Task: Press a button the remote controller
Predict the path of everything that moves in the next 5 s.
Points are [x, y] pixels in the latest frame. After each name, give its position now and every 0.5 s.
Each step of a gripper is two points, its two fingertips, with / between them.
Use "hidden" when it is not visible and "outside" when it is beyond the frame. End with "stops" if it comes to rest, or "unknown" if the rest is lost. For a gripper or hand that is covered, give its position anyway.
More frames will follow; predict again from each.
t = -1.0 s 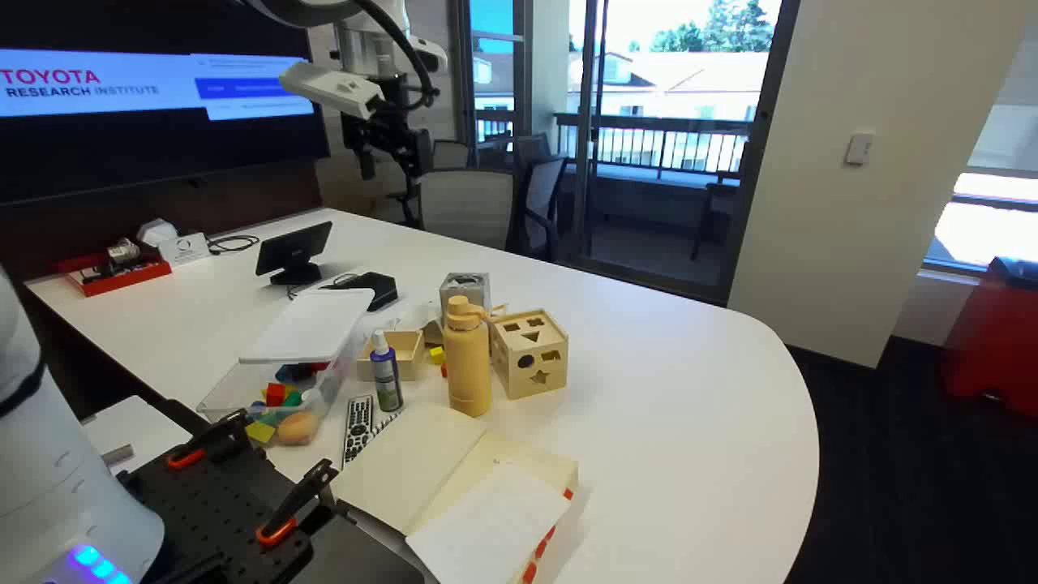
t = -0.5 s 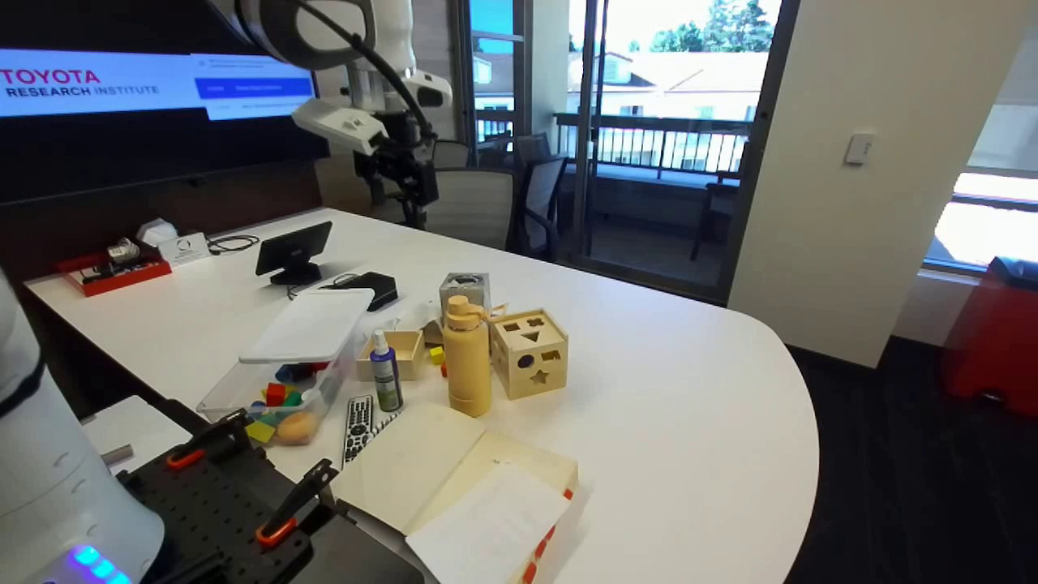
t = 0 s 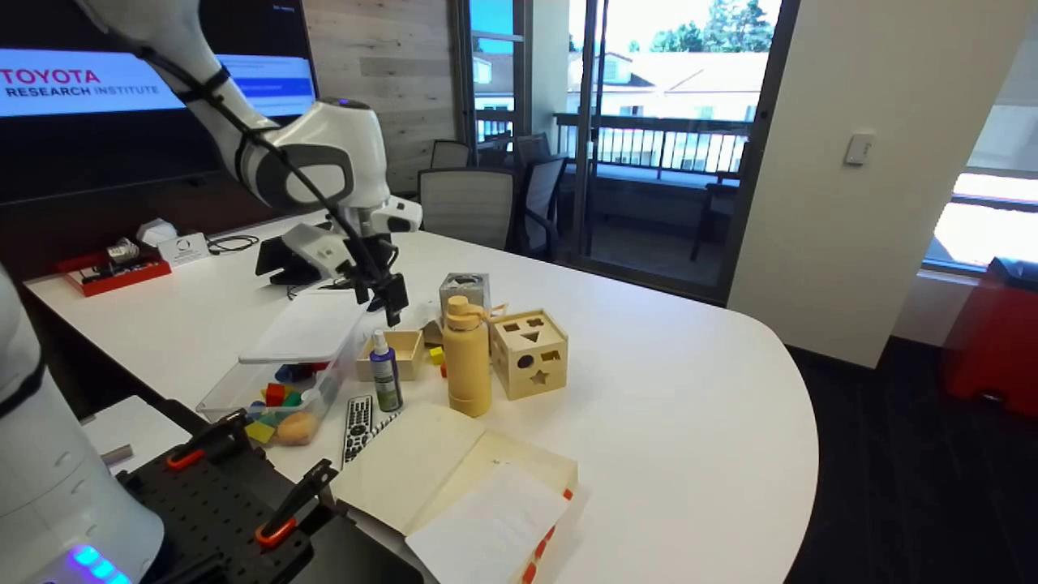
gripper: [395, 322]/[366, 302] [371, 369]/[349, 347] [373, 387]/[357, 361] [361, 412]/[351, 383] [361, 422]/[356, 402] [358, 420]/[358, 419] [358, 422]/[358, 422] [365, 422]/[365, 422] stops

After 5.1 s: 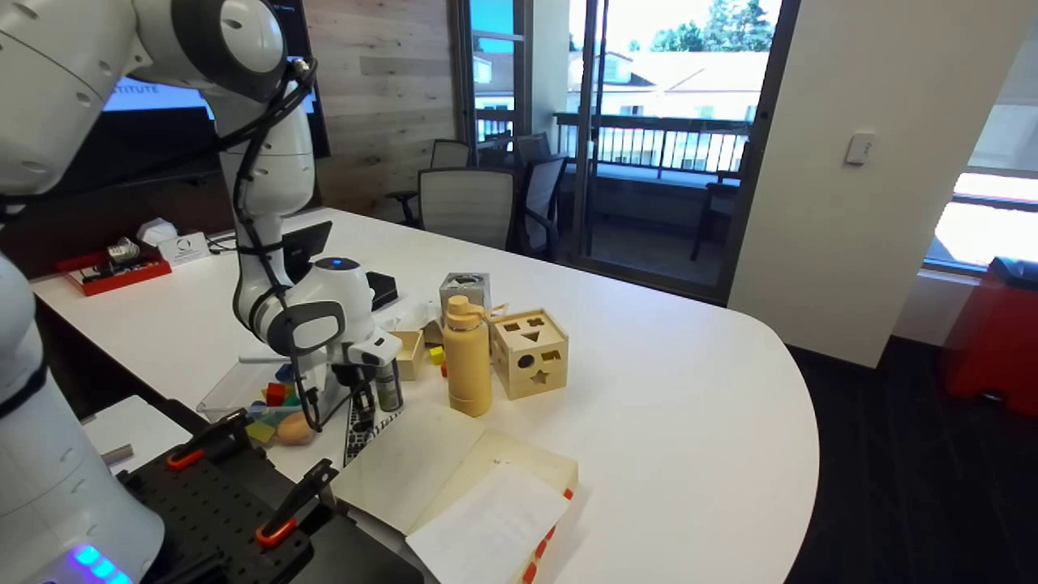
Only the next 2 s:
gripper: [369, 425]/[369, 425] [370, 424]/[370, 424] [373, 417]/[372, 417] [378, 390]/[378, 389] [398, 351]/[391, 334]

